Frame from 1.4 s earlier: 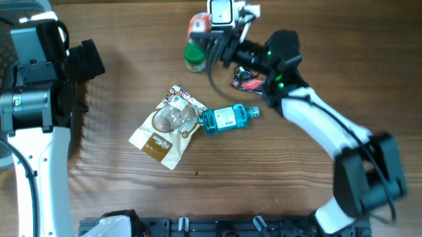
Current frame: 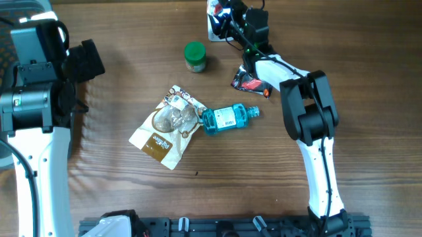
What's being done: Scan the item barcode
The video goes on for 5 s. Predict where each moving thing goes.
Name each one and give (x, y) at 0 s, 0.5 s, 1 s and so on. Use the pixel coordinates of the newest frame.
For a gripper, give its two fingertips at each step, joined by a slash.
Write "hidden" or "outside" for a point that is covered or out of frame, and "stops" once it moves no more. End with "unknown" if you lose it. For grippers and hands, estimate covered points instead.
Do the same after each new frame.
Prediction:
red and white tissue pack: (216, 8) (212, 6) (209, 9) hidden hidden (396, 155) stops
robot's right gripper: outside/(209, 11) outside/(206, 11) (201, 5)/(201, 15) (327, 33)/(339, 48) (389, 119)/(395, 136) (387, 130)/(398, 160) (354, 78)/(376, 108) (241, 97)/(262, 119) (233, 104)/(246, 130) (232, 104)/(244, 130) (239, 99)/(251, 123)

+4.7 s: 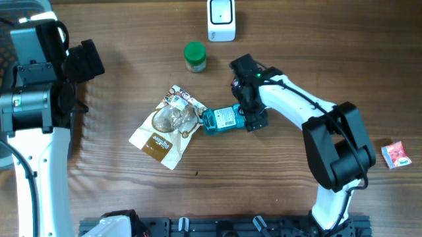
blue mouthwash bottle: (228, 118) (228, 117) (228, 117) (228, 114) (229, 110) (231, 106) (233, 108) (234, 113) (231, 109) (228, 87) (227, 73)
robot's right gripper: (241, 100)/(251, 126) (235, 99)/(248, 125) (227, 106)/(238, 130) (234, 106)/(240, 131) (234, 108)/(240, 128) (234, 91)/(246, 111) (239, 92)/(252, 112) (239, 94)/(253, 113) (232, 95)/(246, 114) (223, 71)/(244, 76) (205, 58)/(225, 55)

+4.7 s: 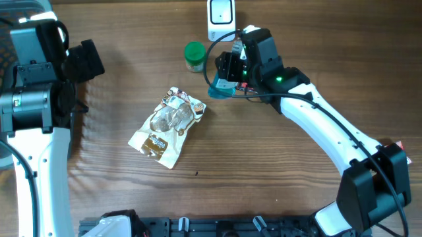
blue mouthwash bottle: (227, 74) (227, 71) (228, 69) (229, 67) (230, 66) (231, 66) stops
robot's right gripper: (217, 59)/(238, 59) (214, 77)/(234, 75) (218, 57)/(238, 53) (218, 61)/(243, 54) (220, 65)/(250, 58) (211, 44)/(245, 47) (215, 58)/(246, 65) (217, 66)/(246, 71) (217, 66)/(246, 71) (220, 67)/(242, 70) (220, 69)/(247, 71)

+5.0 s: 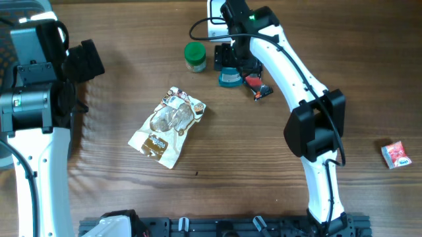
blue mouthwash bottle: (231, 69) (230, 69) (230, 69) (232, 68) (234, 67) (234, 68) (229, 64) (219, 53) (219, 19) hidden (233, 5)
robot's right gripper: (220, 69)/(247, 71) (222, 72)/(243, 70) (220, 73)/(249, 72) (220, 67)/(248, 66) (220, 62)/(247, 64) (223, 63)/(245, 68) (221, 60)/(243, 65) (206, 51)/(228, 56) (213, 23)/(236, 23) outside outside

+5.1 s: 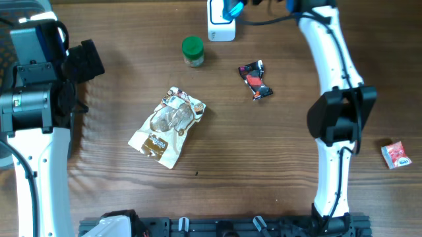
blue mouthwash bottle: (233, 5) (215, 16) (218, 22) (233, 36) (247, 67) (239, 96) (231, 91) (231, 90) (231, 90) (231, 90) hidden
robot's right gripper: outside (215, 2)/outside (216, 4)/(222, 2) (230, 27)/(253, 25) (229, 61)/(256, 64) (222, 88)/(245, 95) (215, 86)/(242, 89) (216, 88)/(246, 73) (213, 97)/(235, 74) (224, 91)/(235, 79) (226, 86)/(234, 79)

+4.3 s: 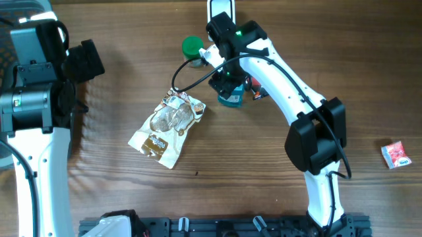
blue mouthwash bottle: (231, 90) hidden hidden hidden (234, 0) (227, 5) (220, 8) (258, 21) (325, 42) (392, 64) (416, 88)
robot's right gripper: (221, 94)/(236, 78) (226, 88)/(233, 81) (233, 63)/(243, 56) outside outside (210, 9)/(214, 2) (208, 6)/outside outside (321, 17)/(334, 15) (414, 42)/outside outside

